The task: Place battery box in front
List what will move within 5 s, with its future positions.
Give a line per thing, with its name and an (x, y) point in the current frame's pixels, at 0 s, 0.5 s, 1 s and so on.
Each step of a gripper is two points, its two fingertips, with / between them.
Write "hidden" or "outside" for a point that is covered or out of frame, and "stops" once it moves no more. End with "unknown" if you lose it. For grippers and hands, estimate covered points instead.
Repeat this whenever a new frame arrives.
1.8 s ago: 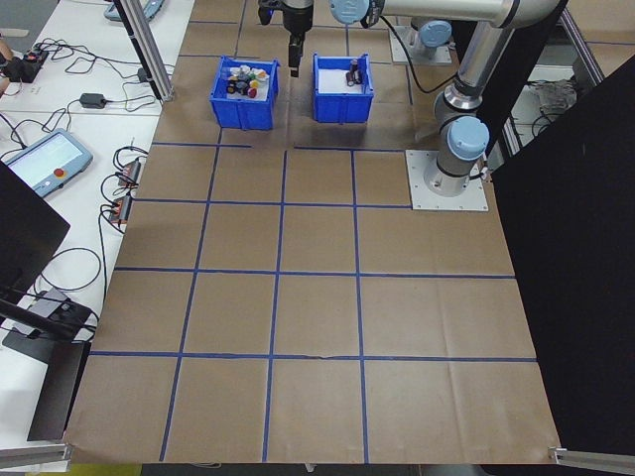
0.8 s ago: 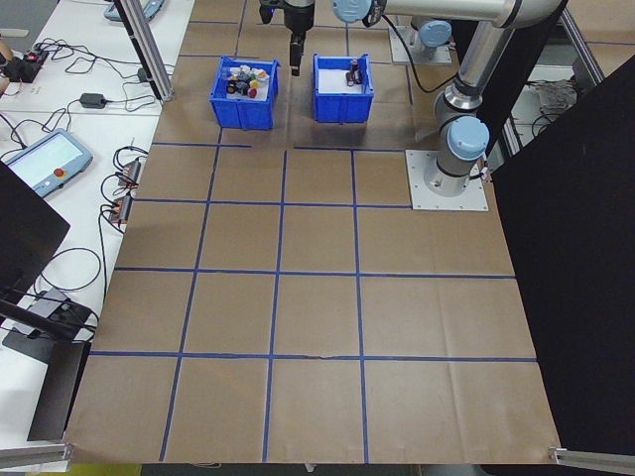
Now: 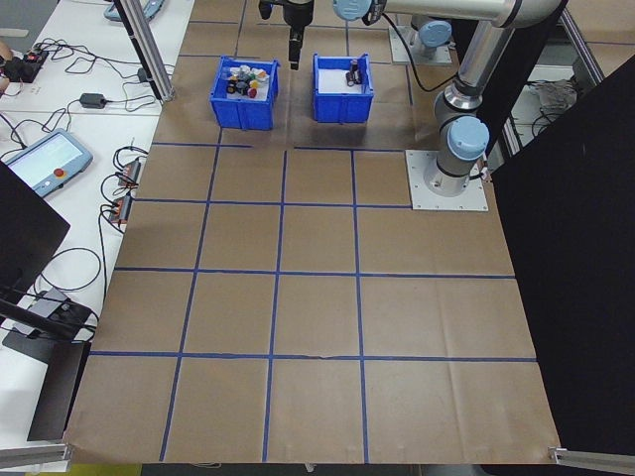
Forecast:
blue bin with colorful buttons: (244, 93) (244, 93) (244, 93) (244, 93) (244, 93) (244, 93) (243, 93) (242, 93) (238, 83) (235, 54) (243, 23)
blue bin with batteries: (342, 88) (342, 88) (342, 88) (342, 88) (342, 88) (342, 88) (342, 88) (342, 88) (342, 88) (340, 88) (329, 86)
robot's left gripper: (295, 69)/(298, 48) (298, 71)/(301, 50) (319, 82)/(314, 62) (349, 84)/(330, 70) (372, 76)/(347, 71) (380, 73)/(356, 71) (382, 74)/(358, 74) (379, 77)/(356, 78) (370, 85)/(356, 85) (358, 83)/(358, 83) (355, 77)/(355, 77)
robot's right gripper: outside outside (283, 18)/(266, 6) (288, 46)/(266, 40) (289, 69)/(264, 65) (291, 82)/(267, 80) (279, 94)/(262, 91) (270, 92)/(269, 91) (266, 84)/(266, 84) (260, 49)/(260, 49) (266, 12)/(266, 12)

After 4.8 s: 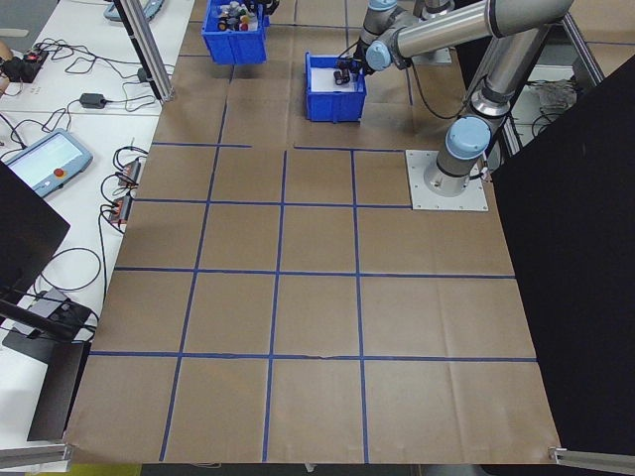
blue bin with colorful buttons: (235, 28) (259, 12) (279, 2) (293, 1) (306, 1) (316, 4) (320, 11) (325, 21) (330, 33) (336, 44) (338, 51)
blue bin with batteries: (335, 87) (316, 84) (291, 83) (257, 90) (233, 88) (230, 80) (238, 80) (244, 83) (249, 89) (254, 95) (255, 96)
robot's left gripper: (357, 81)/(357, 81) (345, 72)/(345, 72) (319, 86)/(319, 86) (288, 99)/(288, 99) (261, 90)/(261, 90) (258, 79)/(258, 79) (268, 78)/(268, 78) (272, 78)/(263, 76) (278, 85)/(254, 81) (278, 75)/(253, 71) (283, 62)/(257, 57)
robot's right gripper: (261, 22)/(261, 22) outside outside outside (328, 3)/(328, 3) (339, 10)/(339, 10) (344, 14)/(344, 14) (350, 23)/(350, 23) (356, 33)/(356, 33) (359, 38)/(359, 38) (362, 41)/(362, 41)

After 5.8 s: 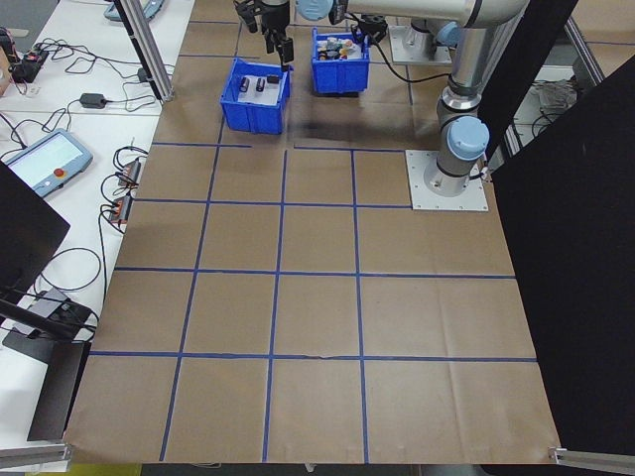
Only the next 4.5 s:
blue bin with colorful buttons: (340, 60) (339, 67) (338, 73) (338, 77) stops
robot's left gripper: (285, 71)/(272, 54) (287, 71)/(288, 53) (306, 76)/(312, 58) (312, 80)/(319, 63) stops
robot's right gripper: (363, 54)/(363, 54) (362, 64)/(362, 64) (360, 67)/(360, 67) (373, 69)/(352, 67) (372, 70)/(350, 66) (370, 49)/(348, 43) (356, 17)/(335, 7) outside outside outside

